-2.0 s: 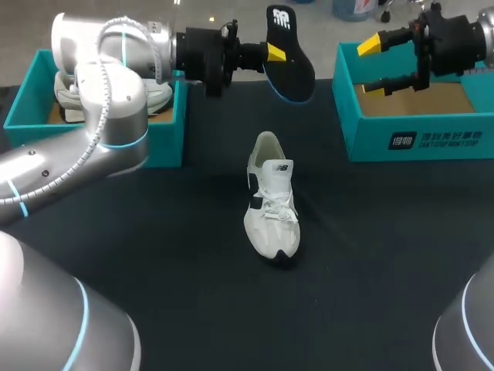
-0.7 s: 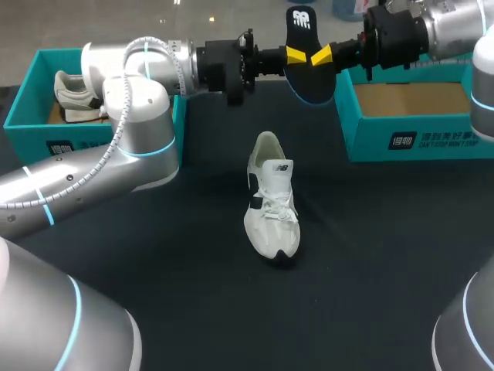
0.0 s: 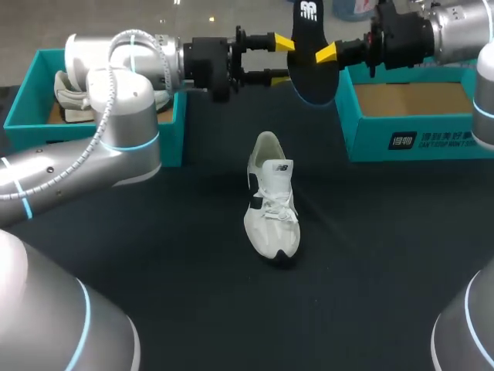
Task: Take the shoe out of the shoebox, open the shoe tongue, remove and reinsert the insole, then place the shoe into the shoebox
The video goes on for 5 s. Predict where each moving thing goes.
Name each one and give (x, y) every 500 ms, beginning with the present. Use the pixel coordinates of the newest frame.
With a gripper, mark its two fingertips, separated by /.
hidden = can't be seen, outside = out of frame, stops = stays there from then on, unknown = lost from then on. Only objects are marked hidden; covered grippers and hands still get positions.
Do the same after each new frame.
black insole: (313, 53) (319, 48) (309, 50) (300, 51) (291, 44) (290, 43) (286, 46) (280, 51) (274, 58) (267, 78) (265, 89)
robot's left gripper: (293, 50)/(291, 72) (257, 73)/(248, 105) (213, 85)/(200, 111) (192, 79)/(178, 103) stops
robot's right gripper: (316, 60)/(316, 62) (323, 58)/(323, 59) (317, 58)/(317, 60) (305, 60)/(305, 61) (296, 56)/(296, 57) (291, 55)/(292, 55) (295, 60)/(296, 60) (281, 74)/(282, 74) (279, 71)/(280, 72) (269, 92)/(270, 92) (267, 106)/(268, 106)

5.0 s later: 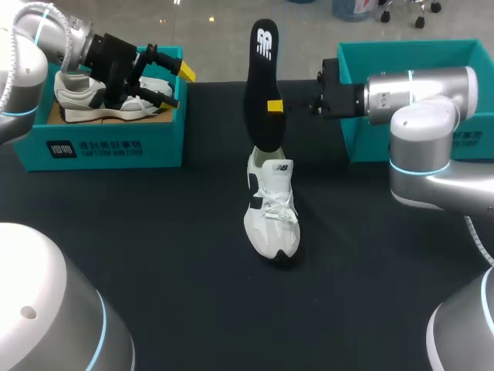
black insole: (265, 89) (265, 95) (267, 105) (263, 114) (263, 125) (264, 140) (265, 143) (264, 142) (264, 143) (264, 146) (265, 149)
robot's right gripper: (267, 106)/(268, 106) (265, 115)/(265, 115) (270, 119)/(270, 119) (267, 128)/(267, 128) (266, 141)/(266, 140) (267, 153)/(267, 152) (269, 159)/(269, 158) (266, 155)/(266, 155) (270, 164)/(270, 163) (268, 160)/(269, 156) (265, 151)/(267, 149)

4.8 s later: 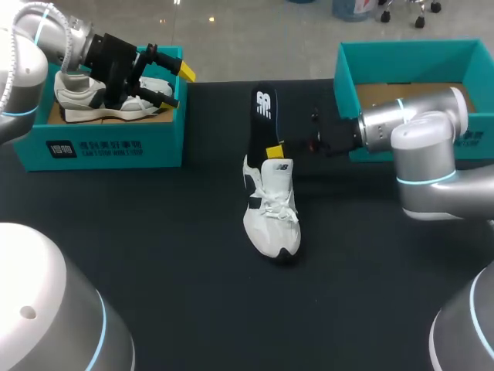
black insole: (265, 147) (265, 152) (265, 159) (265, 168) (265, 175) (265, 179) (265, 181) (266, 189) (268, 192) (266, 194) (267, 199)
robot's right gripper: (266, 154)/(269, 151) (265, 153)/(266, 153) (267, 169)/(267, 169) (263, 157)/(266, 154) (264, 162)/(264, 162) (264, 168)/(265, 166) (258, 155)/(260, 153) (260, 167)/(261, 167) (258, 162)/(260, 160) (254, 160)/(255, 160) (255, 171)/(256, 171)

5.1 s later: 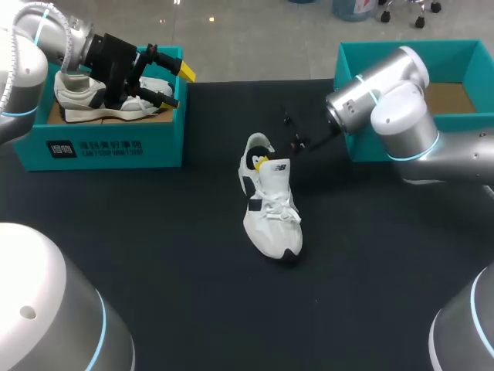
robot's right gripper: (256, 170)/(256, 170) (254, 162)/(258, 159) (256, 159)/(260, 156) (258, 155)/(261, 153) (256, 158)/(256, 158) (253, 156)/(257, 154) (252, 146)/(261, 141) (255, 128)/(263, 126) (263, 128)/(263, 128) (267, 131)/(267, 131) (272, 135)/(272, 135)

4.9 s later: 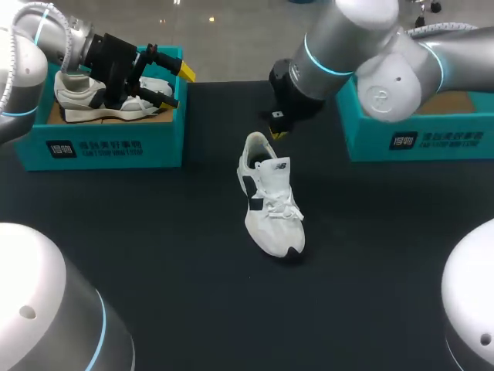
robot's right gripper: (273, 136)/(273, 136) (274, 139)/(274, 139) (267, 158)/(267, 158) (269, 175)/(269, 175) (269, 185)/(269, 185) (264, 172)/(264, 172) (266, 170)/(266, 170) (267, 173)/(267, 173) (276, 171)/(276, 171) (270, 177)/(278, 176) (255, 178)/(290, 176)

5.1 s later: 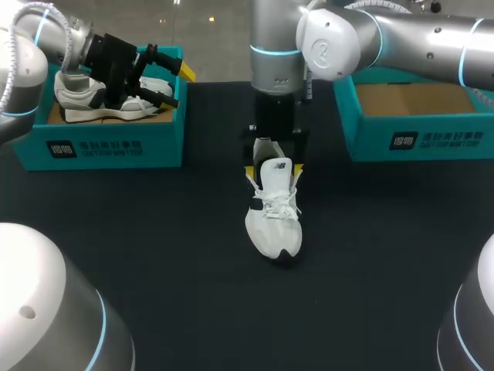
robot's right gripper: (253, 178)/(290, 176) (251, 177)/(290, 175) (254, 182)/(295, 182) (271, 184)/(288, 185) (279, 179)/(279, 179) (272, 179)/(272, 179) (274, 172)/(274, 172) (275, 162)/(275, 162) (276, 161)/(276, 161) (274, 153)/(274, 153) (281, 153)/(281, 153)

